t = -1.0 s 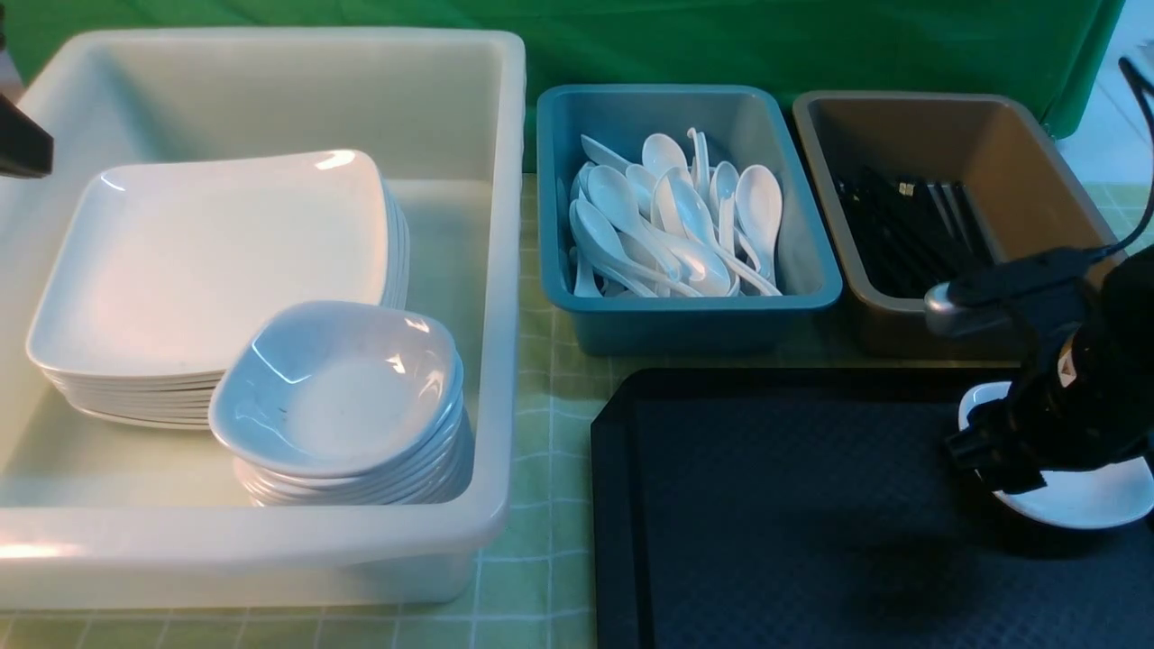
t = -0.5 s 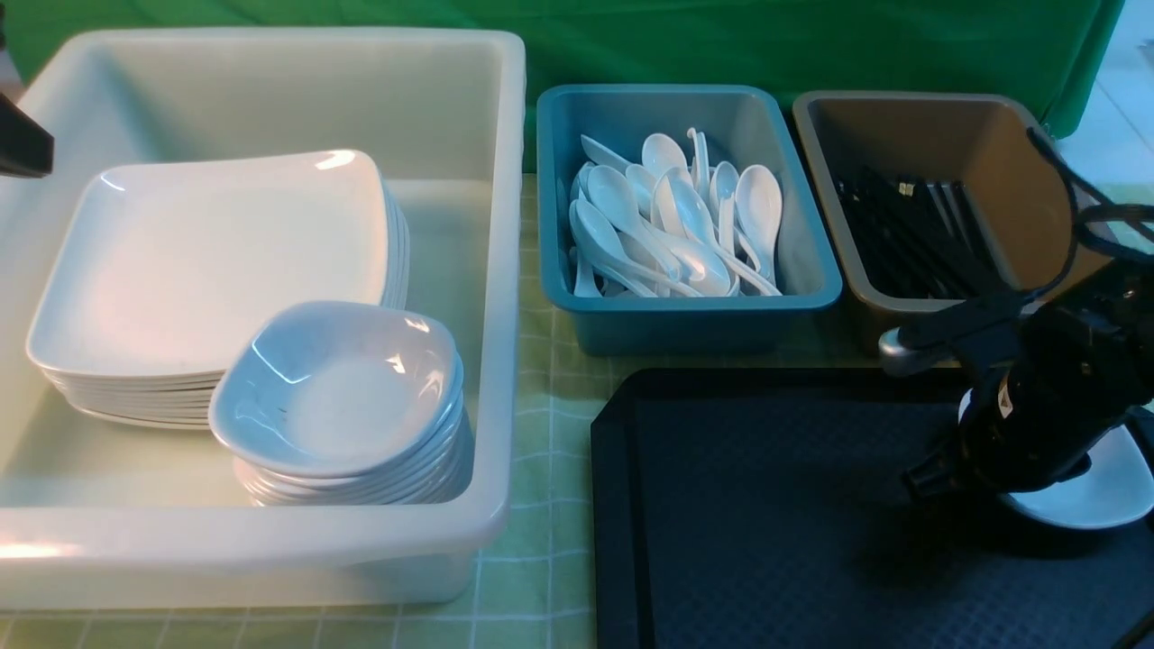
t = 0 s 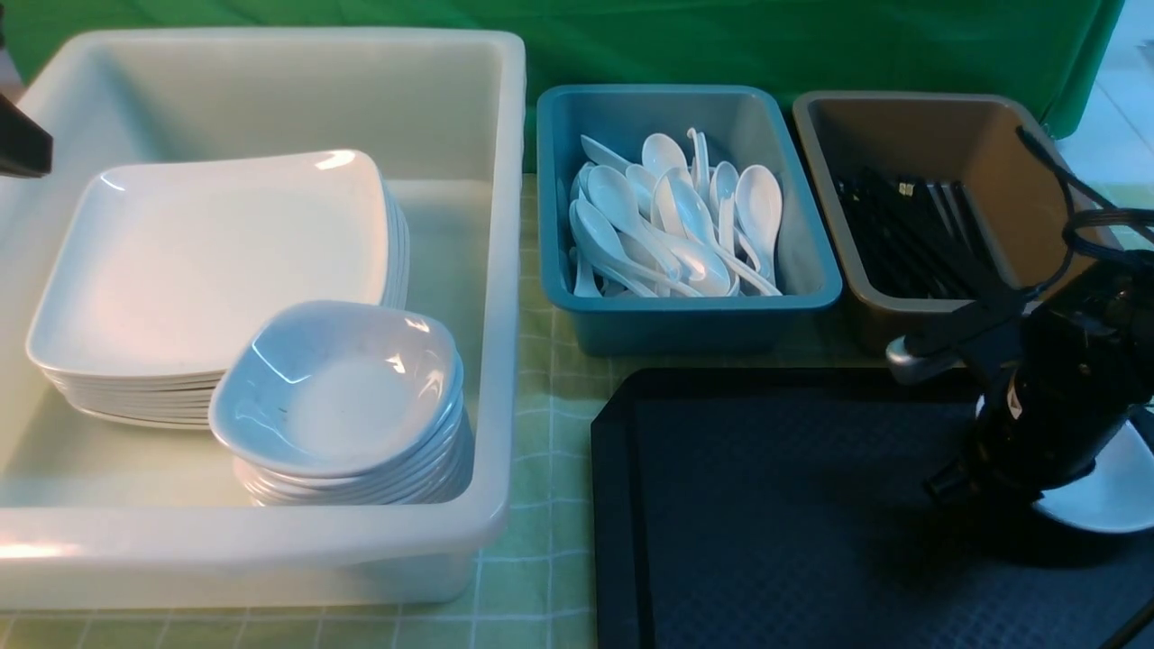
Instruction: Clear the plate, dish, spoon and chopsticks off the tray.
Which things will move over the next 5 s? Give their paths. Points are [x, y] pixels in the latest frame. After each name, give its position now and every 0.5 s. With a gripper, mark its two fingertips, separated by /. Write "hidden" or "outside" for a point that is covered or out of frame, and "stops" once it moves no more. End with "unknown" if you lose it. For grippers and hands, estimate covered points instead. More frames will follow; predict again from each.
small white dish: [1073, 456] [772, 385] [471, 314] [380, 332] [341, 372] [334, 380] stops
robot's right gripper: [997, 493]/[1014, 486] [913, 430]/[917, 428] [390, 351]/[393, 347] [307, 374]/[310, 370] [245, 389]/[305, 347] [267, 90]/[275, 83] outside [1069, 465]/[1071, 460] [1030, 503]/[1034, 486] [1047, 506]/[1055, 477] outside

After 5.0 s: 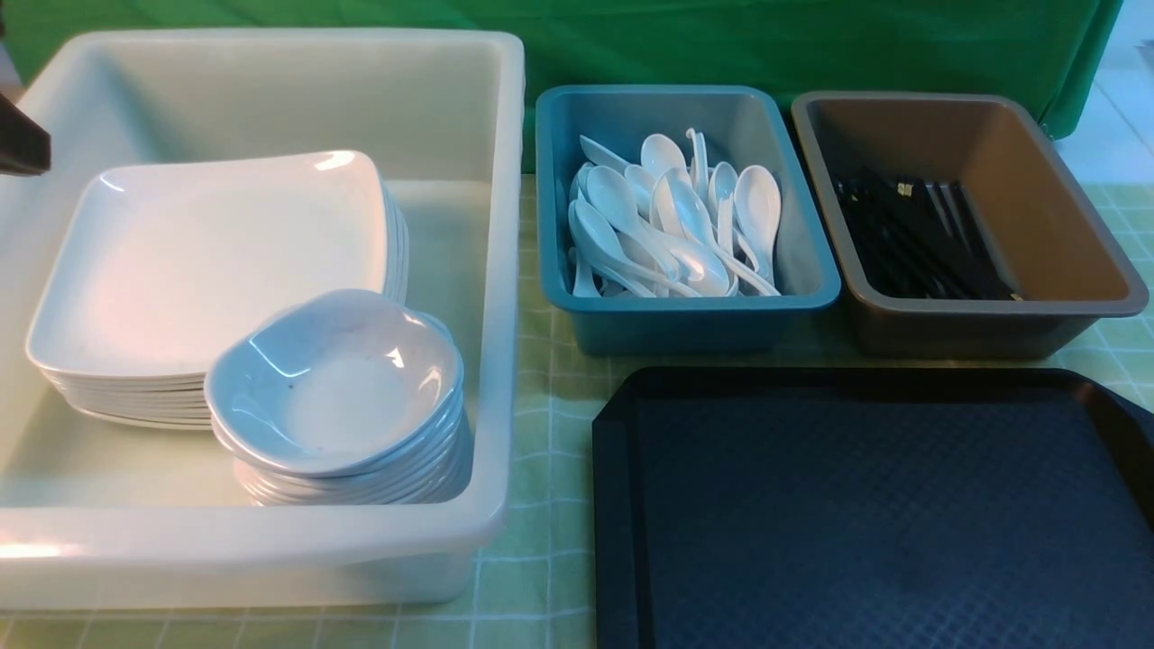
robot's left gripper: [34, 149]/[35, 149] [28, 157]/[29, 157] [22, 151]/[22, 151] [31, 429]/[32, 429] outside outside outside [49, 591]/[52, 591] [9, 589]/[15, 589] stops

